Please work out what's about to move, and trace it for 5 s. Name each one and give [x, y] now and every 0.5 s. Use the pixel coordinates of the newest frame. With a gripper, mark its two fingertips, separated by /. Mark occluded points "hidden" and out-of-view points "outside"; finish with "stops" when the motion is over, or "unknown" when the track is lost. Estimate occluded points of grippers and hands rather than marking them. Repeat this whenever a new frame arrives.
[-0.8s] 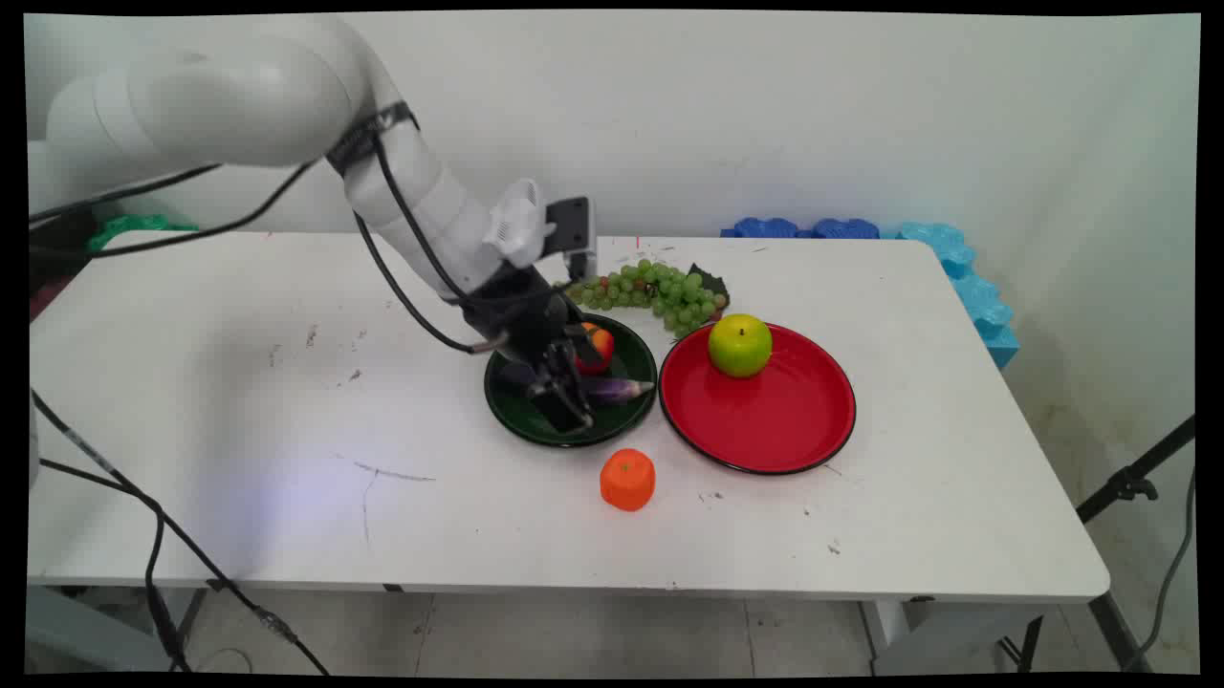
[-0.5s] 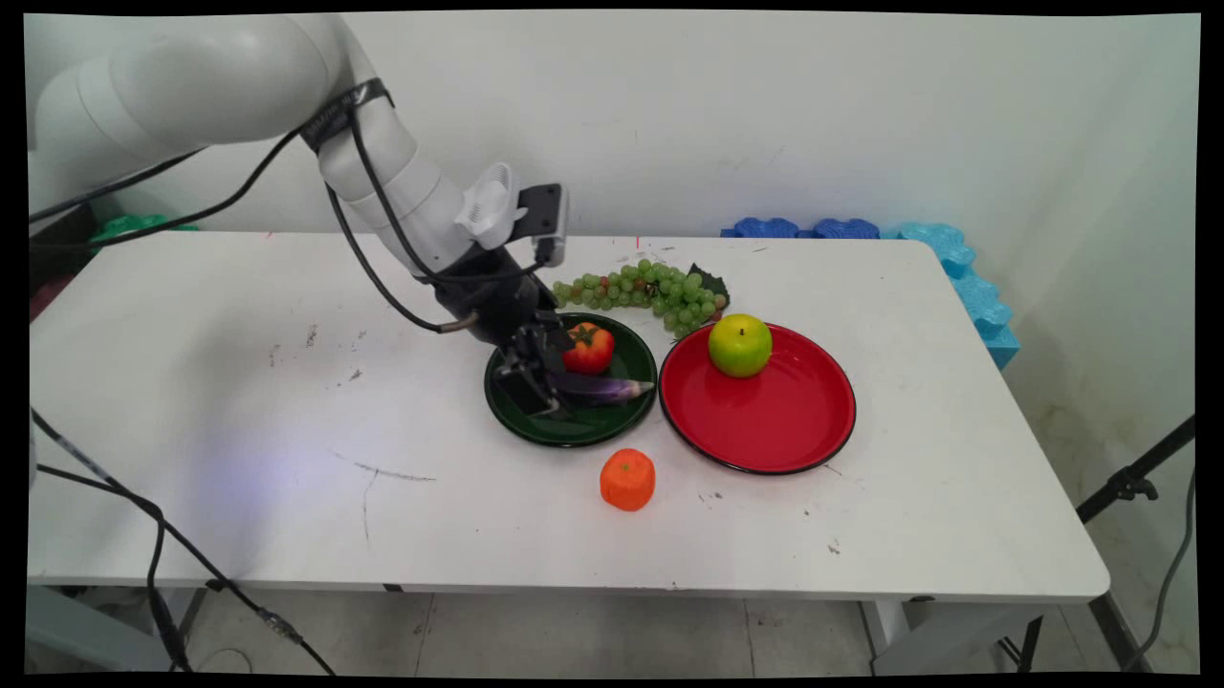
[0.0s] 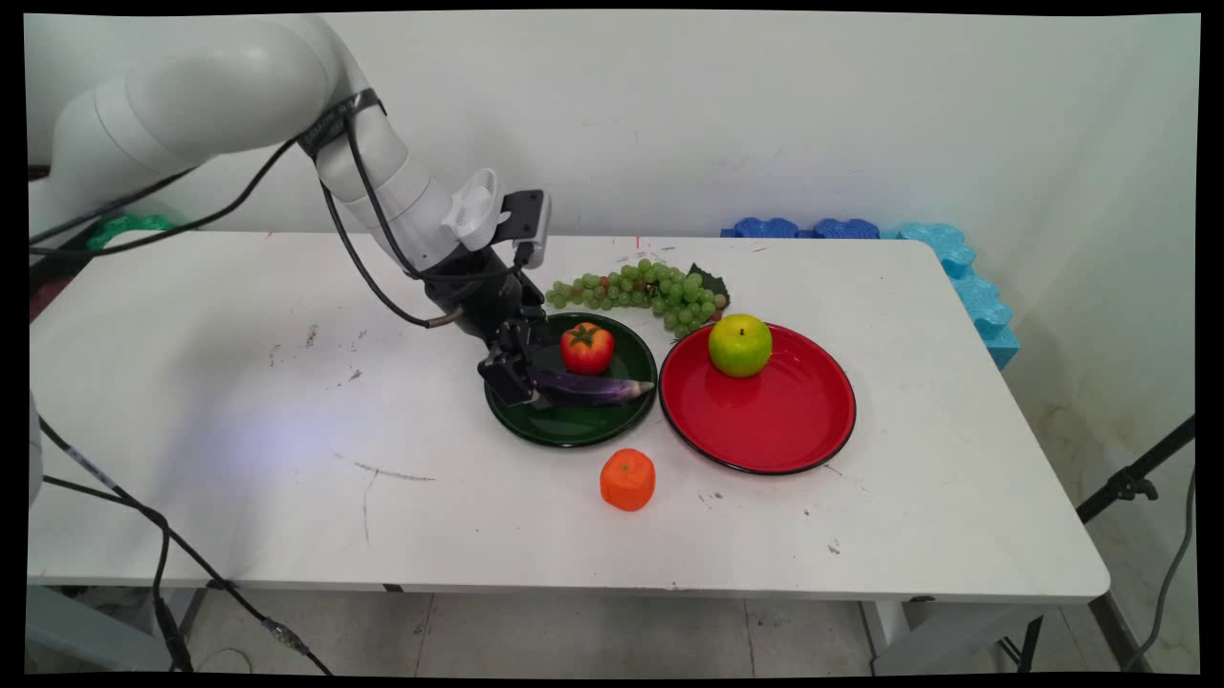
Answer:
purple eggplant: [576, 386] [576, 386] [576, 386] [576, 386] [579, 388] [589, 377] [610, 357] [629, 389] [635, 446] [641, 491] [650, 520]
black robot gripper: [518, 405]/[545, 342] [515, 411]/[541, 347] [520, 417]/[545, 355] [526, 418]/[548, 364] [535, 401]/[545, 375] [546, 393]/[556, 366] [566, 378]/[574, 350] [586, 413]/[592, 381] [595, 472]/[601, 438] [602, 519]/[607, 484] [610, 548]/[614, 514]

